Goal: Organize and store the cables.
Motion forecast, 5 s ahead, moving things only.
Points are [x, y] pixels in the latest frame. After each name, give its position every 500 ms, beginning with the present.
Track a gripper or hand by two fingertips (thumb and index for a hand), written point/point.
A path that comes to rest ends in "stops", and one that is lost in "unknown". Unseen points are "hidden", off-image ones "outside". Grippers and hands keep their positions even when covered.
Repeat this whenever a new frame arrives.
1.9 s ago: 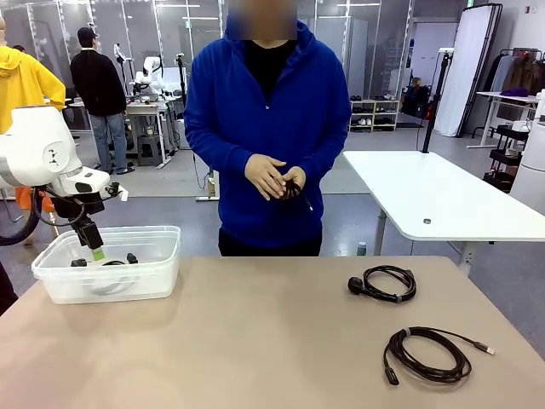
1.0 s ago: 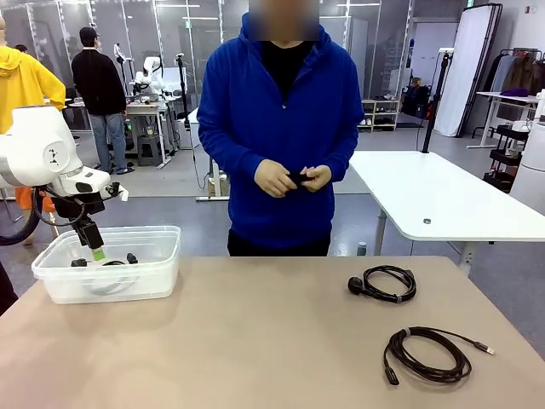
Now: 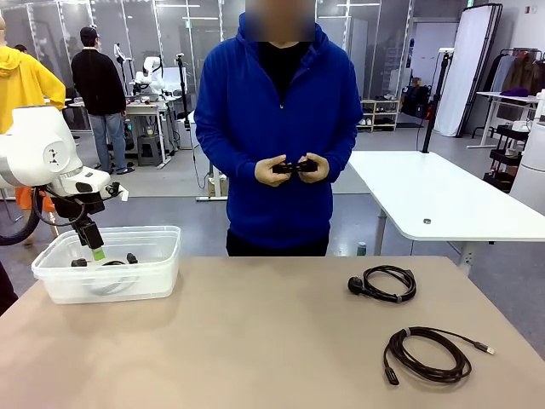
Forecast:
hand on the left: [284, 157]/[290, 175] [277, 172]/[287, 180] [278, 181]/[282, 188] [277, 177]/[278, 183] [276, 176]/[277, 182] [275, 176]/[278, 182] [275, 175]/[280, 181] [280, 168]/[283, 177] [284, 160]/[286, 172] [282, 159]/[289, 173] [287, 166]/[292, 179]
hand on the right: [307, 154]/[300, 163] [299, 160]/[292, 164] [301, 165]/[295, 171] [304, 163]/[297, 171] [305, 166]/[296, 170] [306, 172]/[293, 169] [306, 177]/[292, 167] [306, 174]/[297, 166] [305, 171]/[302, 164] [304, 169]/[297, 170] [308, 175]/[296, 171]
robot's left gripper: [99, 259]/[88, 244] [91, 240]/[84, 222] [45, 245]/[46, 223] [9, 267]/[22, 237] outside outside stops
robot's right gripper: outside outside outside outside outside outside outside [503, 247]/[524, 289] [456, 254]/[465, 287] [433, 242]/[436, 268] [417, 247]/[419, 272]

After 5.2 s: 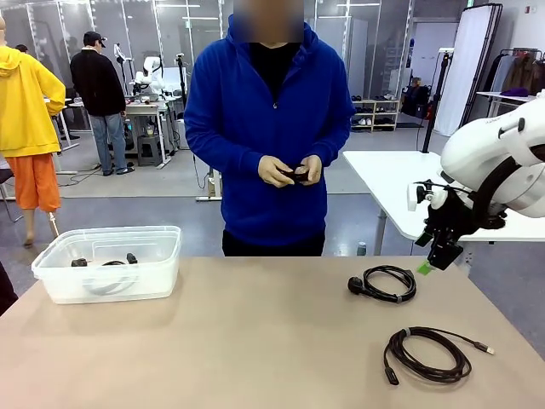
coiled black power cord: [385, 284] [385, 284] [385, 284] [385, 284] [385, 284] [385, 284] [390, 283] [393, 279] [391, 258] [365, 253] [330, 254]
coiled black USB cable: [292, 175] [290, 176] [289, 179] [288, 183] [289, 186] [290, 189] [328, 179] [371, 164] hidden hidden hidden
hand on the left: [291, 170]/[294, 182] [284, 172]/[292, 182] [282, 179]/[289, 187] [280, 187]/[286, 193] [284, 190]/[290, 197] [288, 194]/[294, 202] [324, 182]/[331, 191] [366, 181]/[371, 192] [414, 209]/[419, 217] outside outside
hand on the right: [310, 179]/[296, 170] [303, 177]/[293, 170] [303, 179]/[289, 174] [302, 181]/[284, 178] [303, 185]/[287, 180] [305, 188]/[290, 182] [330, 173]/[328, 173] [359, 157]/[369, 161] [372, 144]/[386, 144] [373, 179]/[383, 183] [373, 216]/[378, 224]
robot's right gripper: [418, 247]/[419, 272] [415, 251]/[416, 275] [397, 268]/[400, 289] [396, 280]/[398, 300] [395, 290]/[397, 309] [395, 304]/[395, 308] [396, 300]/[396, 302] [396, 294]/[397, 298] [398, 264]/[398, 268] [374, 258]/[374, 262] [335, 258]/[336, 263]

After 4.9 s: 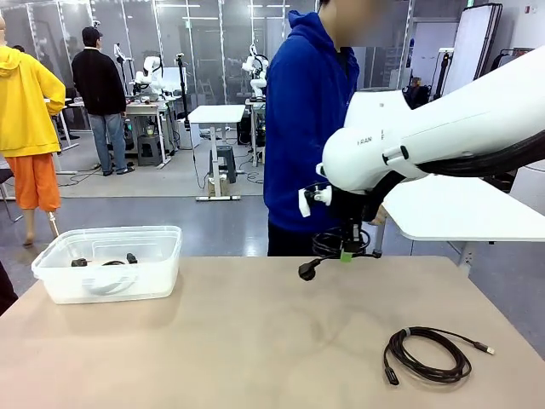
coiled black power cord: [339, 251] [299, 270] [275, 294] [269, 308] [268, 312] stops
coiled black USB cable: hidden hidden hidden [260, 181] [250, 179] [247, 177] [257, 175] [267, 173] [281, 169] [290, 164] [294, 163]
hand on the left: outside outside [271, 162]/[273, 170] [253, 165]/[258, 172] [244, 163]/[250, 170] [243, 161]/[249, 166] [255, 160]/[260, 165] [267, 159]/[272, 164] [281, 158]/[283, 166] [292, 159]/[290, 168] [296, 159]/[293, 166]
hand on the right: [373, 216]/[378, 224] outside outside [270, 169]/[267, 180] [260, 170]/[255, 182] [259, 174]/[251, 182] [268, 174]/[262, 180] [278, 173]/[272, 178] [290, 168]/[283, 172] [295, 161]/[291, 168] [295, 155]/[293, 166]
robot's left gripper: outside outside outside outside outside outside outside [0, 285]/[11, 253] [72, 304]/[85, 269] [137, 328]/[146, 290] [181, 328]/[186, 291]
robot's right gripper: [343, 256]/[344, 261] [301, 275]/[301, 280] [280, 302]/[281, 307] [271, 321]/[272, 325] [270, 305]/[272, 326] [271, 299]/[273, 323] [282, 287]/[282, 310] [328, 275]/[329, 299] [396, 277]/[396, 304] [452, 280]/[452, 307] [502, 276]/[502, 303]

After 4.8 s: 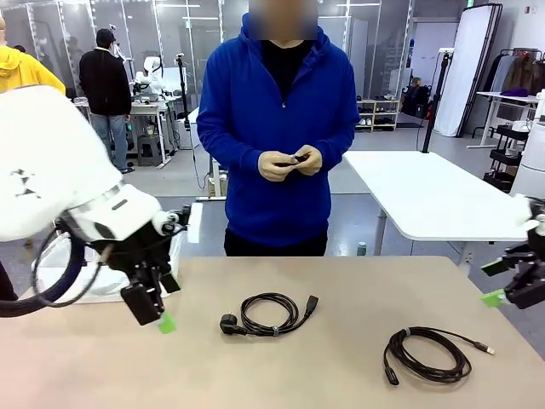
coiled black USB cable: [295, 163] [293, 164] [293, 164] [293, 159] [293, 154] [293, 150] stops
hand on the left: [296, 159]/[294, 167] [296, 159]/[291, 165] [295, 154]/[293, 159] [293, 147]/[292, 152] [291, 139]/[291, 145] [288, 133]/[290, 139] [287, 134]/[287, 140] [288, 132]/[286, 138] [290, 132]/[289, 137] [291, 134]/[292, 136] [288, 141]/[292, 138]
hand on the right: [295, 155]/[295, 166] [295, 156]/[291, 166] [295, 152]/[290, 164] [294, 145]/[289, 157] [292, 138]/[287, 150] [290, 133]/[286, 144] [288, 133]/[285, 143] [288, 132]/[284, 143] [292, 134]/[288, 143] stops
robot's left gripper: [168, 328]/[176, 291] [197, 328]/[198, 291] [204, 325]/[200, 289] [208, 329]/[206, 292] [244, 340]/[247, 303] [262, 336]/[265, 302] [278, 341]/[274, 309] [280, 344]/[271, 314] [277, 347]/[270, 325] [278, 347]/[273, 331] [277, 341]/[276, 336]
robot's right gripper: [482, 275]/[481, 302] [530, 290]/[537, 321] [543, 307]/outside [543, 303]/outside stops

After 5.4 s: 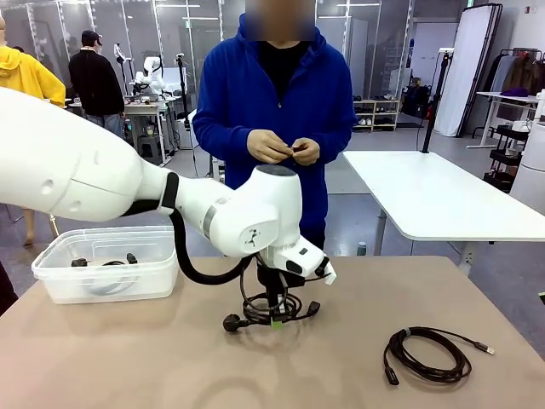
coiled black power cord: [271, 311] [268, 281] [267, 285] [238, 270] [209, 256] [152, 238] [116, 230] [109, 219] [97, 220] [97, 233] [97, 258]
coiled black USB cable: [290, 157] [287, 164] [287, 169] [280, 171] [273, 173] [258, 183] [258, 199] [298, 219] [310, 256] [292, 280] [280, 292]
hand on the left: [288, 148]/[293, 153] [282, 158]/[284, 166] [278, 162]/[283, 172] [267, 168]/[276, 175] [255, 174]/[269, 179] [239, 191]/[254, 191] [239, 203]/[249, 210] [262, 217]/[267, 226] [240, 226]/[238, 233] [244, 221]/[241, 228] [247, 214]/[245, 223]
hand on the right: [294, 146]/[293, 154] [295, 154]/[294, 167] [297, 162]/[295, 174] [289, 164]/[284, 172] [280, 165]/[274, 170] [264, 170]/[259, 178] [266, 189]/[257, 194] [310, 222]/[298, 213] [324, 251]/[310, 244] [305, 282]/[310, 289] [287, 298]/[295, 311]
robot's left gripper: [277, 329]/[276, 324] [269, 294]/[269, 290] [267, 296]/[267, 290] [264, 292]/[265, 286] [211, 260]/[214, 255] [129, 243]/[133, 239] [96, 230]/[99, 226] [97, 225]/[100, 221] [89, 223]/[90, 219] [94, 235]/[95, 231] [92, 258]/[93, 255]

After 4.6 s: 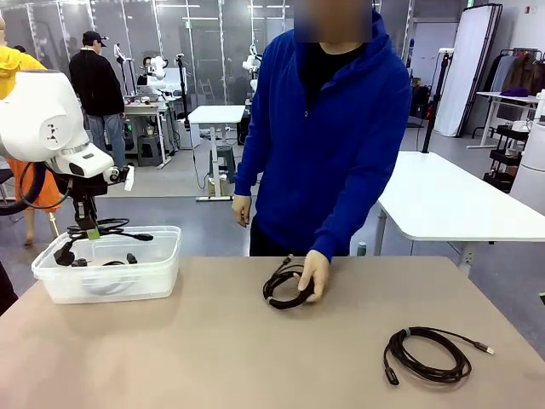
coiled black power cord: [98, 236] [97, 263] [98, 272] [98, 278] stops
coiled black USB cable: [288, 285] [278, 294] stops
hand on the left: [247, 220]/[244, 227] [247, 213]/[245, 222] [242, 234]/[240, 242] [235, 249]/[232, 255] [224, 252]/[220, 259] [218, 253]/[213, 260] [230, 238]/[227, 245] [244, 245]/[242, 252] [224, 246]/[221, 254] [217, 248]/[214, 256] [221, 250]/[216, 257]
hand on the right: [301, 288]/[310, 299] [284, 301]/[291, 314] [310, 258]/[315, 265] [326, 233]/[330, 237] [326, 237]/[331, 241] [324, 244]/[329, 249] [324, 251]/[328, 258] [337, 252]/[342, 258] [320, 253]/[325, 259] [313, 253]/[318, 259] [312, 254]/[317, 260]
robot's left gripper: [95, 239]/[95, 235] [93, 263]/[94, 260] [94, 268]/[96, 256] [94, 260]/[96, 248] [93, 257]/[95, 242] [93, 257]/[95, 242] [93, 257]/[95, 242] [93, 257]/[95, 242] [93, 257]/[95, 242] [91, 254]/[92, 239] [65, 242]/[66, 226]

